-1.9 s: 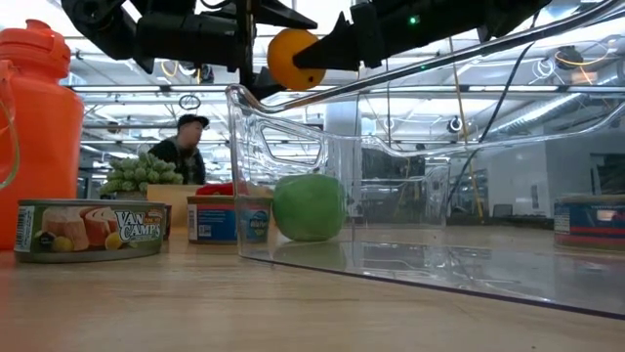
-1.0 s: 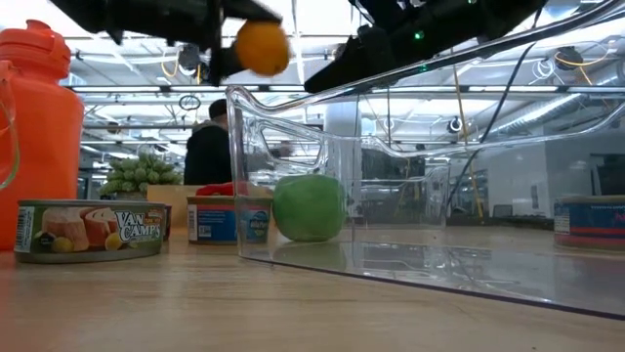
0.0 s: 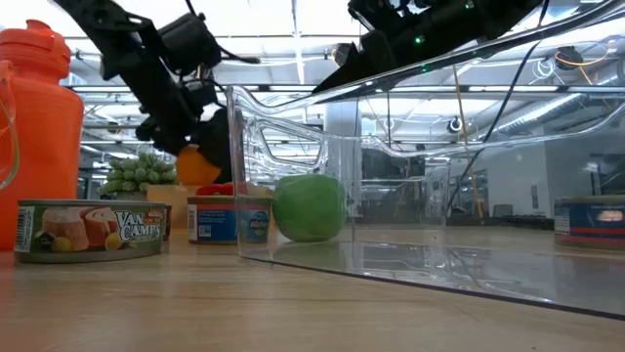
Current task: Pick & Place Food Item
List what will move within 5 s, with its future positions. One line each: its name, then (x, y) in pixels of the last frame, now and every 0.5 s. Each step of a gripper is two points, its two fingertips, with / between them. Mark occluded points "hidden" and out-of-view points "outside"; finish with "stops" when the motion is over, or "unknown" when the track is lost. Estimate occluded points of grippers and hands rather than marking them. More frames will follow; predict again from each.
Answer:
orange fruit: (198, 167) (199, 173) (199, 179) (199, 185) stops
green apple: (310, 207) (310, 207) (310, 207) (310, 207) (310, 207) (308, 208) (305, 208) (297, 182) (293, 146) (305, 108) (310, 107)
robot's left gripper: (200, 166)/(226, 168) (198, 180)/(231, 182) (214, 134)/(243, 122) (223, 120)/(240, 90) (223, 121)/(240, 92) (221, 125)/(239, 97) (221, 126)/(239, 98) (220, 128)/(238, 101) (223, 128)/(239, 99) (243, 107)/(247, 78) (291, 105)/(299, 90)
robot's right gripper: (317, 99)/(324, 97) (317, 98)/(323, 97) (320, 105)/(326, 111) (317, 135)/(314, 145) (316, 175)/(312, 178) (316, 175)/(314, 177) (315, 176)/(315, 176) (306, 158)/(306, 158) (306, 107)/(306, 107) (323, 84)/(323, 84) (324, 85)/(324, 85)

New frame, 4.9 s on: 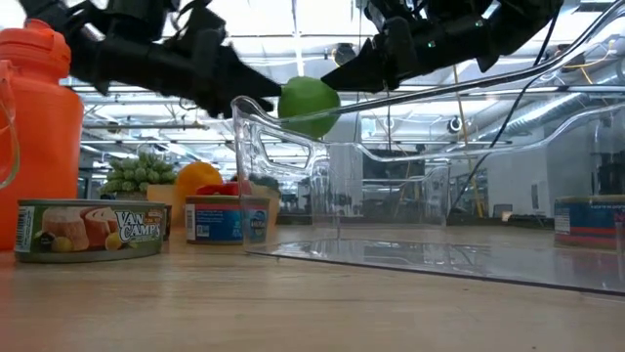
green apple: (309, 108) (315, 105) (308, 112) (283, 134) (258, 157) (249, 172) (251, 181) (253, 189) stops
robot's left gripper: (280, 105)/(287, 89) (311, 109)/(322, 93) (314, 103)/(322, 88) (254, 84)/(270, 79) (239, 153)/(256, 146) (236, 173)/(258, 166) (231, 139)/(254, 127) (207, 148)/(233, 142) (234, 129)/(244, 103) (233, 141)/(246, 131) (243, 163)/(266, 151)
robot's right gripper: (324, 84)/(324, 84) (323, 82)/(323, 82) (322, 75)/(322, 75) (343, 68)/(344, 73) (344, 62)/(345, 69) (344, 62)/(345, 70) stops

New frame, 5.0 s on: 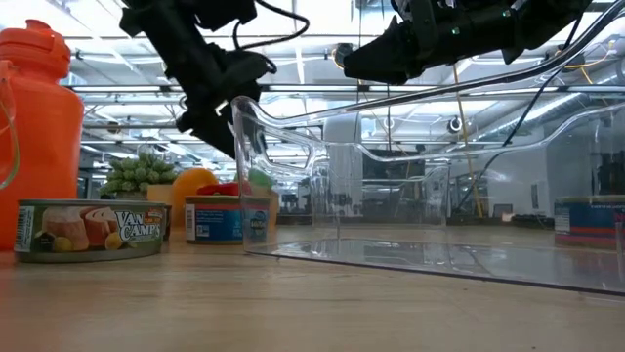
red bell pepper: (226, 208) (226, 208) (226, 208) (226, 208) (226, 208) (226, 208) (230, 204) (237, 161) (235, 101) (217, 140) (211, 177)
robot's left gripper: (244, 162)/(266, 151) (200, 183)/(241, 170) (196, 202)/(243, 191) (203, 226)/(250, 221) (209, 221)/(253, 218) (215, 217)/(256, 216) (225, 214)/(257, 214) (250, 156)/(275, 145) (236, 98)/(258, 90) (210, 133)/(236, 135) (206, 172)/(235, 179)

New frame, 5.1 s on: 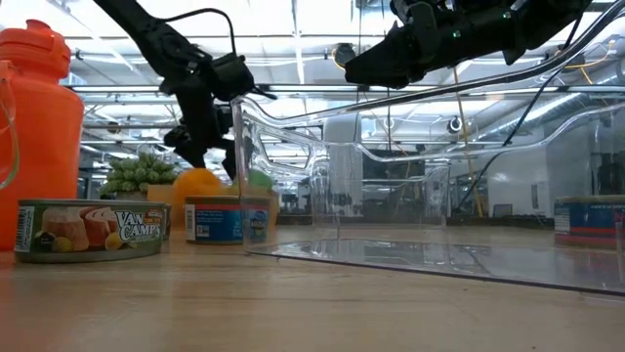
robot's left gripper: (207, 173)/(238, 180) (219, 137)/(244, 131) (199, 100)/(213, 83) (192, 88)/(177, 57) (177, 45)/(157, 10) (172, 71)/(155, 39) (157, 62)/(142, 32) (163, 93)/(154, 66) (169, 96)/(162, 66) (162, 61)/(122, 14) (164, 52)/outside

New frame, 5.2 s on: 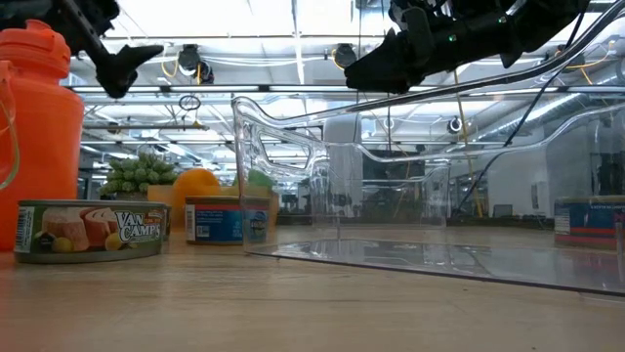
orange water bottle: (29, 142) (29, 142) (23, 142) (19, 142) (21, 143) (21, 143) (21, 143) (22, 144) (26, 143) (39, 142) (106, 119)
robot's left gripper: (166, 51)/outside (131, 70)/(129, 9) (72, 86)/(69, 56) (10, 83)/outside (11, 84)/(9, 72) (16, 86)/(17, 74) (21, 88)/(17, 73) (21, 86)/(18, 77) (25, 87)/(18, 77) (48, 94)/(41, 83) (117, 49)/(115, 27)

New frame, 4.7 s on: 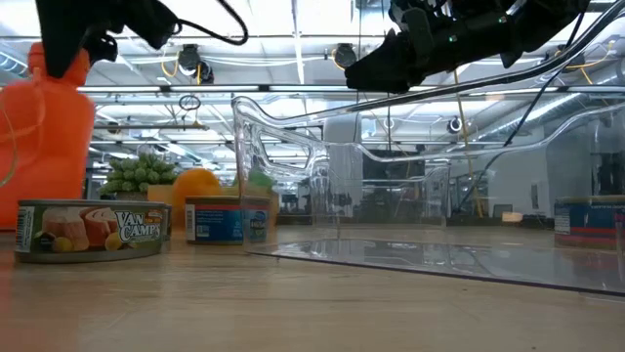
orange water bottle: (44, 142) (148, 104) (232, 78) (239, 94) (254, 87) (286, 83) (359, 120) (345, 145) (337, 162) (336, 178) (339, 184)
robot's left gripper: (58, 87)/(51, 73) (161, 42)/(163, 28) (216, 55)/(217, 45) (223, 62)/(222, 52) (233, 52)/(230, 39) outside outside (220, 21)/outside stops
robot's right gripper: (346, 75)/(348, 84) (345, 72)/(347, 82) (323, 62)/(328, 80) (257, 77)/(268, 94) (248, 93)/(258, 106) (274, 86)/(280, 94) (362, 120)/(373, 122) (336, 141)/(347, 145) (325, 165)/(337, 167) stops

